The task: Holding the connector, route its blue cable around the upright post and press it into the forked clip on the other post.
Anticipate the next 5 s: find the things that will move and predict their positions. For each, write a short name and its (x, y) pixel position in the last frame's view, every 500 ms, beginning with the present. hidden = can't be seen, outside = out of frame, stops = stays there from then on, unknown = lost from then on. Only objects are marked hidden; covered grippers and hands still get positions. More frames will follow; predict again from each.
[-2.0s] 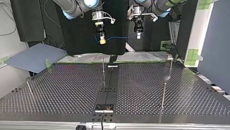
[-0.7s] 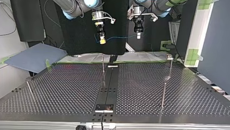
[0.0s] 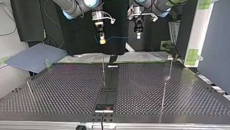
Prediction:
blue cable with connector: (132, 36) (132, 36) (132, 36) (132, 36) (132, 36) (132, 36) (132, 36) (132, 35) (133, 34) (135, 34) (136, 33)
robot's right gripper: (103, 41) (103, 41) (103, 41) (103, 41) (103, 41) (103, 41) (103, 41) (103, 41) (104, 41) (113, 38) (111, 32)

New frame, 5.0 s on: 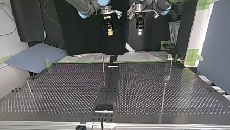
blue cable with connector: (136, 33) (135, 33) (136, 35) (135, 40) (136, 51) (139, 59) (143, 68) (147, 75) (151, 83) (155, 91) (154, 92)
robot's left gripper: (140, 34) (142, 33) (144, 36) (151, 41) (153, 48) (163, 54) (168, 64) (176, 77) (188, 93) (196, 99) (187, 99)
robot's right gripper: (111, 32) (107, 35) (106, 37) (101, 42) (99, 52) (104, 59) (105, 69) (107, 77) (106, 80) (107, 83) (108, 83)

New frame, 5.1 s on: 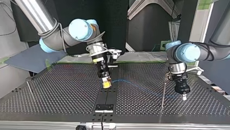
blue cable with connector: (153, 92) (150, 94) (149, 92) (147, 88) (144, 86) (142, 84) (140, 83) (139, 82) (138, 79) (138, 77) (138, 75)
robot's left gripper: (185, 99) (177, 97) (172, 96) (172, 95) (168, 93) (166, 91) (165, 90) stops
robot's right gripper: (108, 83) (109, 81) (110, 78) (109, 71) (100, 67) (91, 63) (81, 59) (77, 55) (77, 46) (78, 42) (81, 41)

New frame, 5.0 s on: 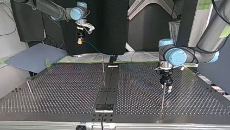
blue cable with connector: (138, 75) (139, 73) (139, 70) (139, 69) (139, 67) (139, 67) (139, 66) (140, 66) stops
robot's left gripper: (167, 89) (167, 89) (168, 89) (168, 89) (168, 89) (168, 89) (168, 89) (168, 89) (168, 89) (166, 87) (170, 78)
robot's right gripper: (81, 41) (86, 41) (89, 36) (89, 30) (89, 31) (87, 35) (81, 41) (81, 46) (81, 46) (81, 43) (81, 43)

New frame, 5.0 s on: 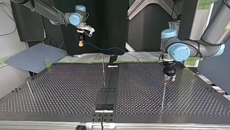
robot's left gripper: (170, 78) (180, 74) (191, 83) (199, 91) (184, 79) (174, 71) (174, 63) (176, 58) (180, 55) (180, 56) (180, 62)

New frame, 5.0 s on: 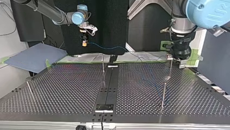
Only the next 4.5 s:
robot's left gripper: (180, 62) (169, 60) (151, 54) (143, 56) (144, 66) (147, 72) (150, 78) (153, 80) (157, 81) (154, 78)

